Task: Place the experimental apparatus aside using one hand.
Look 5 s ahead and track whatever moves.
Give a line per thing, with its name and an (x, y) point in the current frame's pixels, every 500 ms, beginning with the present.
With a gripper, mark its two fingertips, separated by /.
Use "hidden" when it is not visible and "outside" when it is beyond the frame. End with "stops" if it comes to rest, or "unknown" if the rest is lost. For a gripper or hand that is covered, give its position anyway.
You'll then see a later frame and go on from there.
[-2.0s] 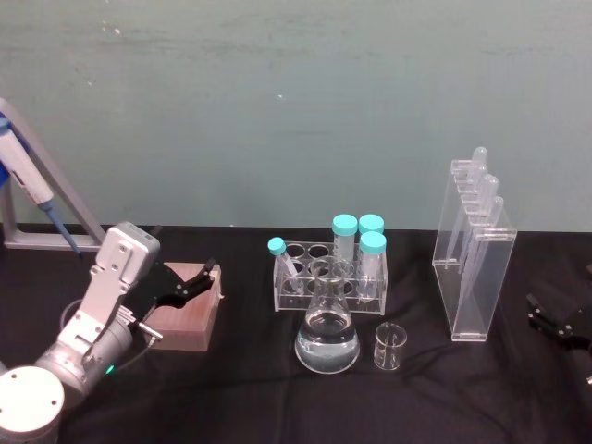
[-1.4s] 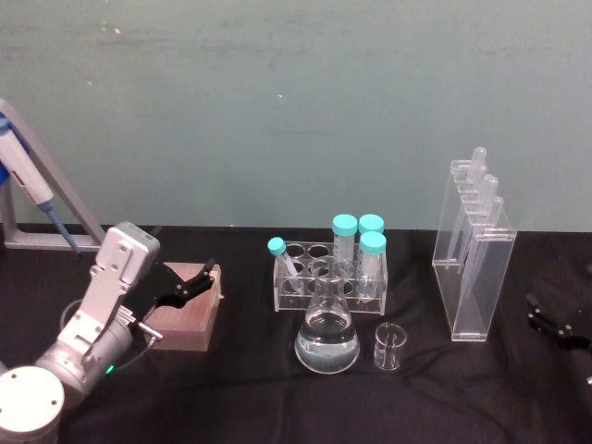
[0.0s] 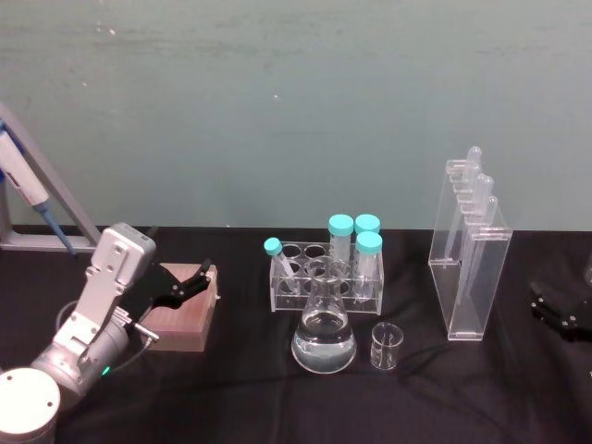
robot's right gripper: (540, 287)/outside (540, 267)/outside (507, 234)/(573, 209) (482, 208)/(548, 188) (469, 198)/(535, 188) (467, 199)/(534, 193) (455, 206)/(520, 200) (456, 212)/(521, 205) (459, 211)/(523, 206) (455, 212)/(519, 206) (454, 213)/(516, 207)

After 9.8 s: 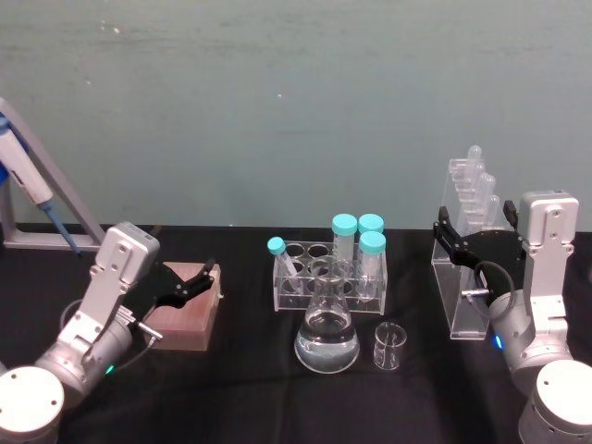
clear acrylic dropper rack: (472, 247) (472, 247) (472, 247) (467, 246) (462, 245) (463, 243) (464, 241) (466, 240) (468, 236) (475, 232) (487, 228)
robot's right gripper: (446, 211)/(508, 205) (446, 211)/(508, 205) (446, 211)/(508, 205) (455, 209)/(498, 205) (458, 209)/(496, 205) (458, 209)/(496, 205) (459, 209)/(497, 206) (463, 206)/(501, 203) (463, 202)/(501, 199) (468, 198)/(506, 196) (477, 192)/(516, 190)

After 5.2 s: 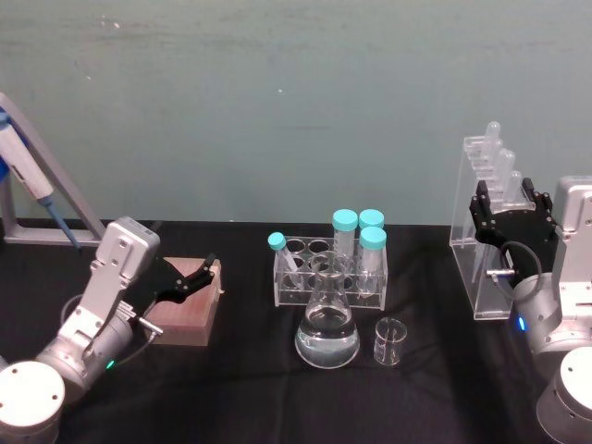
clear acrylic dropper rack: (493, 226) (510, 223) (527, 221) (546, 219) (564, 219) (581, 223) (589, 229) (590, 234) (590, 237) (590, 238) (590, 242)
robot's right gripper: (484, 190)/(523, 188) (502, 187)/(542, 184) (520, 187)/(560, 185) (540, 184)/(580, 182) (560, 185)/outside (579, 187)/outside outside outside outside outside outside

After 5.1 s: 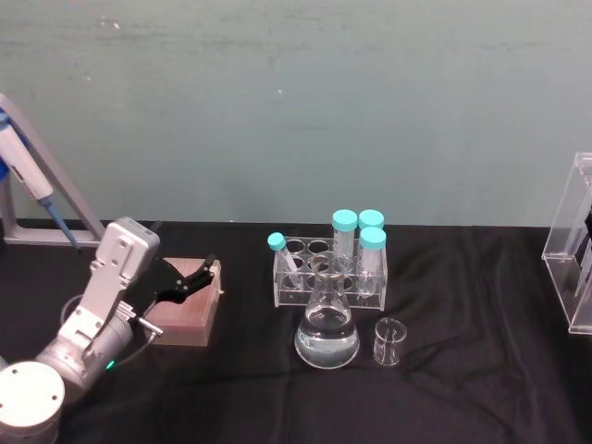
robot's right gripper: outside outside outside outside (589, 208)/outside (587, 207)/outside (587, 208)/outside outside outside outside (569, 205)/outside

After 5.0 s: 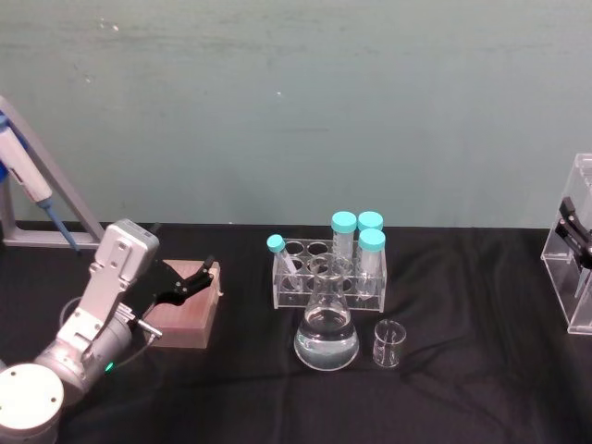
robot's right gripper: (569, 205)/outside (533, 212)/outside (504, 226)/(561, 198) (483, 248)/(530, 216) (460, 266)/(500, 231) (432, 286)/(465, 247) (407, 308)/(435, 267) (390, 331)/(414, 286) (384, 341)/(406, 296) (379, 349)/(399, 303) (374, 354)/(393, 308)

